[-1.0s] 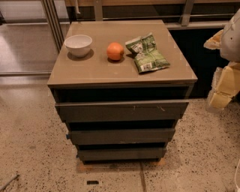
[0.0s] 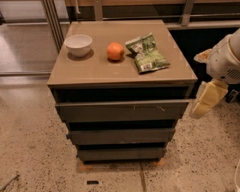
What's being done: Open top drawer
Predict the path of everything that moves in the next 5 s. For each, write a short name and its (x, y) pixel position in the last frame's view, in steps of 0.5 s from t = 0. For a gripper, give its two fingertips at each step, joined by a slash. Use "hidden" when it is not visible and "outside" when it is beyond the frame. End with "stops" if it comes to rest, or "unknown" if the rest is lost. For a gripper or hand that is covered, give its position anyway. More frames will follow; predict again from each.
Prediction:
robot gripper with yellow fingers: (194, 59)/(193, 117) (181, 70)/(180, 123) (168, 81)/(167, 129) (161, 86)/(160, 133) (159, 88)/(158, 136) (159, 89)/(158, 137) (159, 90)/(159, 137) (158, 92)/(159, 137) (158, 94)/(159, 136) (153, 94)/(155, 134) (149, 94)/(151, 132)

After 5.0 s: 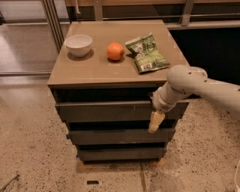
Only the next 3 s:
dark gray drawer: (121, 110) (121, 110) (121, 111) (121, 114) (121, 117) (122, 118) (122, 121)
robot gripper with yellow fingers: (149, 94)/(151, 132) (149, 95)/(152, 133) (149, 96)/(152, 135) (152, 99)/(156, 139) (155, 103)/(160, 143) (155, 107)/(164, 148) (157, 111)/(169, 154)

